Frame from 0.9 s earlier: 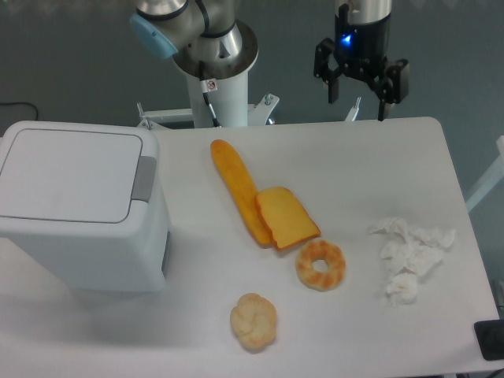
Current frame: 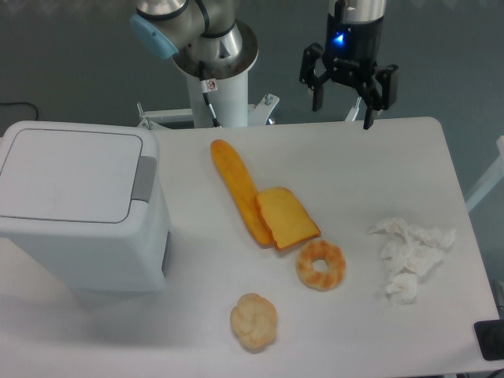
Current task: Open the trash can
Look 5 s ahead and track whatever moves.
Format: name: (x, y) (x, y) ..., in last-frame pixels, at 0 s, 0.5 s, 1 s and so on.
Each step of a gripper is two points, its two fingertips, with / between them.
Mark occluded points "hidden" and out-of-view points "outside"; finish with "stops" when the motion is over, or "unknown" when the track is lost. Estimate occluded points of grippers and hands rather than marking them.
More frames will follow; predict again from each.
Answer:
gripper: (366, 127)/(320, 110) (359, 125)/(310, 111) (330, 133)/(279, 120) (299, 143)/(245, 132) (276, 153)/(220, 142) (267, 164)/(210, 151) (262, 168)/(205, 156) (247, 173)/(189, 162) (222, 186)/(165, 174) (219, 185)/(163, 174) (212, 188)/(157, 177)

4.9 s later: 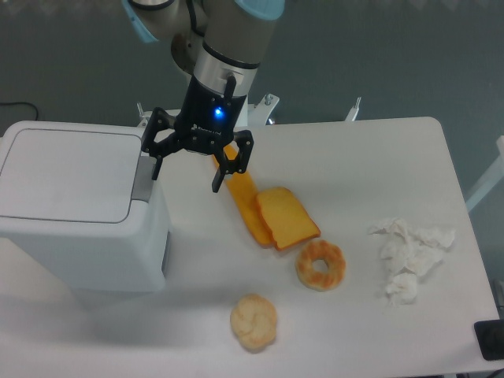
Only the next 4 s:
white trash can lid: (69, 175) (69, 175) (69, 175) (69, 175) (54, 169) (27, 157) (9, 150) stops
gripper: (212, 188)/(157, 177) (207, 192)/(152, 180) (206, 192)/(151, 180) (206, 193)/(152, 181) (207, 194)/(153, 183) (206, 194)/(152, 183) (209, 188)/(153, 176) (256, 183)/(195, 172) (313, 170)/(258, 161)

